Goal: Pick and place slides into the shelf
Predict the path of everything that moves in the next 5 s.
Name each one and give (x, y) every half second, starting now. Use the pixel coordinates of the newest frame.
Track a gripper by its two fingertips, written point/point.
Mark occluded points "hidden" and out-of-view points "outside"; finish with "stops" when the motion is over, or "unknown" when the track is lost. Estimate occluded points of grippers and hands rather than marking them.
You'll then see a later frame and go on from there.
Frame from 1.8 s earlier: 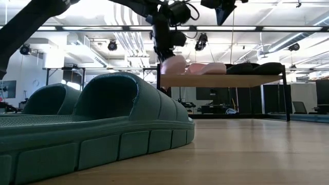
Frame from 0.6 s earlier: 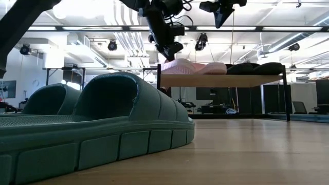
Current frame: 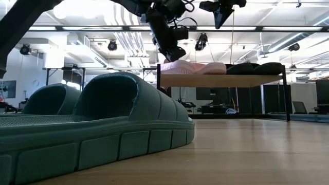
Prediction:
robot's left gripper: (174, 64)/(176, 67) (179, 58)/(183, 60) (176, 49)/(180, 49) (160, 57)/(160, 56) (163, 66)/(163, 66) (164, 72)/(164, 72) (162, 71)/(162, 71) (159, 74)/(159, 74) (153, 78)/(153, 78) (157, 74)/(157, 74) (157, 66)/(158, 63)
robot's right gripper: (217, 29)/(217, 29) (217, 29)/(218, 29) (218, 29)/(218, 29) (217, 31)/(218, 31) (218, 33)/(218, 33) (209, 40)/(210, 40) (185, 56)/(185, 56) (188, 68)/(188, 68) (178, 59)/(179, 59) (173, 60)/(173, 60) (174, 61)/(174, 61)

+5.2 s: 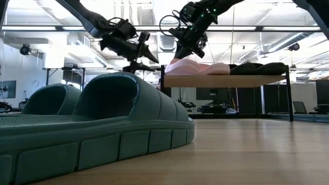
robot's left gripper: (155, 69)/(158, 63) (157, 69)/(161, 62) (162, 75)/(165, 68) (164, 73)/(164, 72) (163, 73)/(164, 73) (162, 76)/(162, 76) (163, 74)/(163, 74) stops
robot's right gripper: (174, 60)/(174, 61) (175, 61)/(175, 61) (176, 62)/(176, 62) (173, 61)/(173, 61) (164, 61)/(164, 61) (161, 67)/(161, 67) (168, 72)/(168, 72) (168, 70)/(168, 70) (195, 63)/(195, 63) (212, 74)/(212, 74) (203, 73)/(203, 73)

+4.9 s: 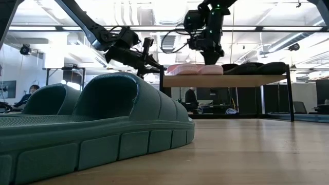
robot's right gripper: (206, 74)/(207, 74) (201, 62)/(201, 62) (191, 66)/(191, 67) (180, 67)/(180, 67) (174, 59)/(174, 59) (186, 74)/(186, 74) (171, 69)/(171, 69) (182, 54)/(182, 54) (210, 74)/(210, 74) (194, 71)/(194, 71) (194, 62)/(194, 63)

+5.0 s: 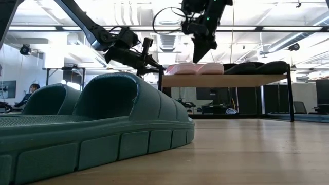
pink slide: (181, 69) (181, 69) (181, 69) (181, 69) (182, 69) (182, 69) (175, 68) (169, 67) (166, 67) (163, 67) (158, 67)
pink slide: (209, 69) (209, 69) (209, 69) (209, 69) (208, 69) (208, 68) (202, 67) (196, 66) (193, 66) (190, 66) (185, 66)
black slide: (239, 69) (239, 69) (239, 69) (239, 69) (237, 69) (237, 68) (232, 67) (226, 66) (224, 66) (220, 65) (214, 65)
black slide: (268, 68) (268, 68) (268, 68) (268, 68) (268, 68) (268, 67) (263, 66) (258, 65) (255, 64) (251, 64) (246, 64)
wooden shelf with black frame: (226, 90) (226, 90) (226, 90) (226, 90) (226, 90) (226, 90) (220, 90) (214, 89) (211, 89) (207, 89) (202, 89)
robot's left gripper: (163, 72)/(164, 71) (163, 72)/(163, 71) (163, 72)/(163, 71) (163, 72)/(163, 71) (163, 72)/(163, 71) (163, 72)/(163, 71) (157, 63)/(158, 61) (151, 76)/(154, 71) (151, 77)/(154, 71) (143, 79)/(148, 72) (138, 82)/(144, 73)
robot's right gripper: (194, 62)/(194, 63) (180, 70)/(180, 70) (187, 52)/(187, 52) (228, 65)/(228, 65) (229, 73)/(229, 73) (222, 64)/(222, 64) (216, 44)/(216, 44) (214, 46)/(215, 46) (216, 47)/(216, 47) (218, 51)/(218, 51) (221, 56)/(221, 56)

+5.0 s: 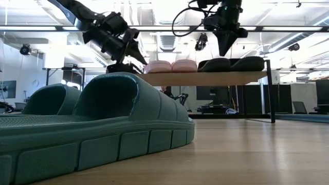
pink slide: (158, 67) (152, 66) (147, 66) (145, 66) (145, 66) (146, 66) (150, 65) (152, 65) (153, 65) (155, 66) (157, 67)
pink slide: (185, 66) (179, 65) (173, 65) (171, 65) (171, 65) (172, 65) (176, 65) (178, 65) (180, 65) (182, 66) (183, 67)
black slide: (214, 65) (209, 64) (203, 64) (202, 64) (202, 64) (203, 64) (207, 64) (208, 64) (210, 64) (211, 65) (212, 67)
black slide: (246, 64) (241, 63) (235, 63) (234, 63) (234, 63) (235, 63) (239, 63) (241, 63) (243, 63) (242, 65) (241, 66)
wooden shelf with black frame: (202, 89) (196, 89) (189, 89) (188, 89) (188, 89) (188, 89) (193, 89) (194, 89) (197, 89) stops
robot's left gripper: (138, 82)/(144, 73) (131, 78)/(137, 66) (123, 67)/(125, 54) (108, 84)/(112, 71) (111, 73)/(111, 64) (115, 74)/(115, 74) (125, 82)/(125, 82) (126, 81)/(126, 81) (128, 81)/(128, 81) (132, 83)/(132, 83) (123, 83)/(123, 83)
robot's right gripper: (221, 56)/(221, 56) (221, 57)/(221, 57) (220, 57)/(220, 57) (219, 57)/(220, 57) (220, 57)/(220, 57) (220, 57)/(220, 57) (244, 52)/(244, 52) (282, 42)/(283, 42) (276, 74)/(277, 74) (262, 76)/(262, 76) (275, 72)/(275, 72)

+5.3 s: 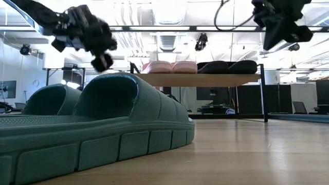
green slide: (93, 128) (93, 128) (93, 128) (93, 128) (93, 128) (93, 128) (93, 129) (131, 122) (178, 114) (201, 99) (232, 55)
robot's left gripper: (116, 45)/(116, 45) (114, 5)/(114, 5) outside (74, 3)/(74, 3) (3, 38)/(3, 38) (23, 40)/(23, 40) (21, 44)/(21, 44) (21, 45)/(21, 45) (22, 45)/(22, 45) (23, 46)/(23, 46) (28, 47)/(28, 47)
robot's right gripper: (266, 50)/(266, 50) (249, 46)/(249, 46) (271, 5)/(271, 6) outside outside/(172, 9) (141, 55)/(172, 64) (120, 75)/(148, 76) (137, 91)/(156, 83) (188, 101)/(188, 101) (232, 94)/(233, 94) (261, 102)/(261, 102)

